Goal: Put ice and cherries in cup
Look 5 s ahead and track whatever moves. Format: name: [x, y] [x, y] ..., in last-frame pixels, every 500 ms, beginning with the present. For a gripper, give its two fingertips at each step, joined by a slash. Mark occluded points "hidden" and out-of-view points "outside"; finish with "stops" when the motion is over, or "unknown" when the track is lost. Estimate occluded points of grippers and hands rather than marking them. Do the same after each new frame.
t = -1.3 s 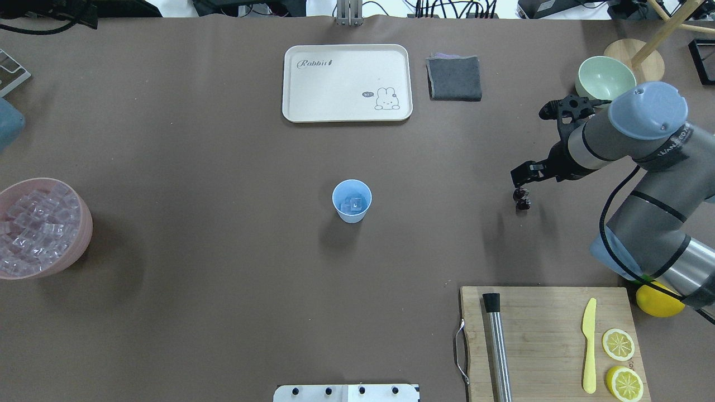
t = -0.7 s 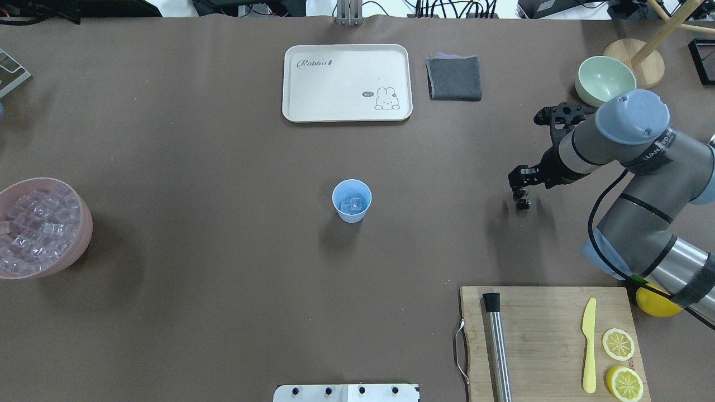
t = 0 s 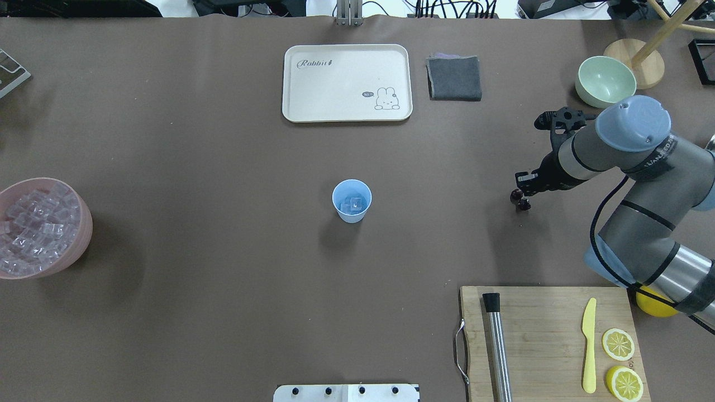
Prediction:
pair of dark cherries: [521, 200] [515, 187] [496, 171] [418, 172] [378, 182] [350, 190] [352, 187] [354, 192] [350, 201] stops
robot's left gripper: [8, 6]/[64, 14] [7, 7]/[63, 15] outside/[56, 18] outside outside outside outside outside outside outside outside
robot's right gripper: [517, 192]/[524, 191] [516, 185]/[516, 185] [476, 156]/[476, 156] [404, 169]/[405, 169] [357, 188]/[358, 187] [343, 182]/[344, 182] [346, 179]/[347, 178] [348, 188]/[363, 184] [376, 179]/[422, 171] [524, 125]/[571, 118] [682, 121]/outside

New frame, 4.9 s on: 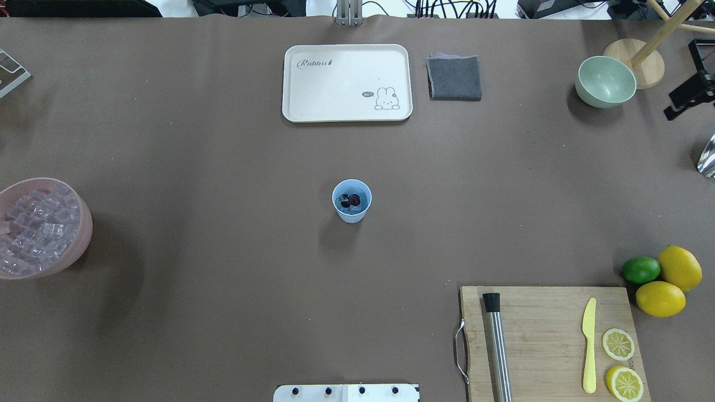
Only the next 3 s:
robot's right gripper: [653, 118]/[698, 111] outside outside outside stops

